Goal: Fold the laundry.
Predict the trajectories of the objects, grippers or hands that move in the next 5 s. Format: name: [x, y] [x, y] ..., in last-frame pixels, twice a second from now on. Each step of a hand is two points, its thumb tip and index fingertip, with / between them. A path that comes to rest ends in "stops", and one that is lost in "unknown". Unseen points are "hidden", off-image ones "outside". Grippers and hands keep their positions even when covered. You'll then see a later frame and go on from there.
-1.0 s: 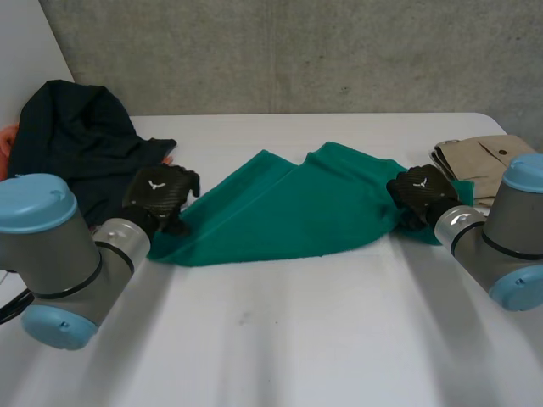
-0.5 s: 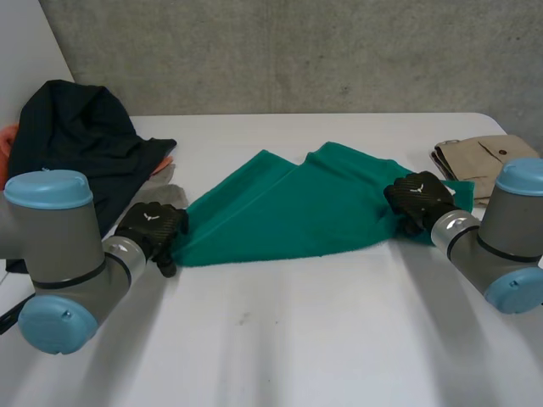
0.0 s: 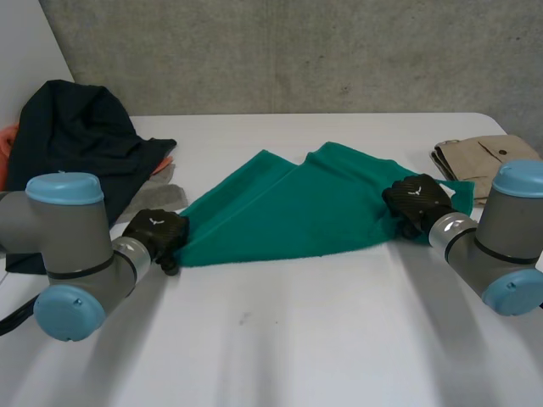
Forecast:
green towel: [307, 209] [314, 267] [301, 257] [285, 230] [279, 200] [273, 177] [275, 180] [287, 188] [290, 172] [273, 74] [294, 213]
left five-fingered robot hand: [172, 271]/[181, 246] [160, 160]/[163, 146] [155, 99]/[158, 81] [152, 74]/[157, 53] [154, 146]/[159, 129] [153, 202]/[158, 188] [138, 200]/[145, 187] [123, 202]/[131, 190] [128, 104]/[138, 90] [103, 54]/[110, 39] [128, 262]/[145, 248]
right five-fingered robot hand: [406, 233]/[394, 214] [336, 322]/[299, 262] [329, 263]/[305, 221] [340, 189]/[334, 174] [365, 200]/[357, 185] [388, 211]/[381, 195] [417, 220]/[414, 198] [468, 206]/[456, 190] [467, 116]/[458, 100] [468, 58]/[465, 39] [471, 260]/[456, 246]

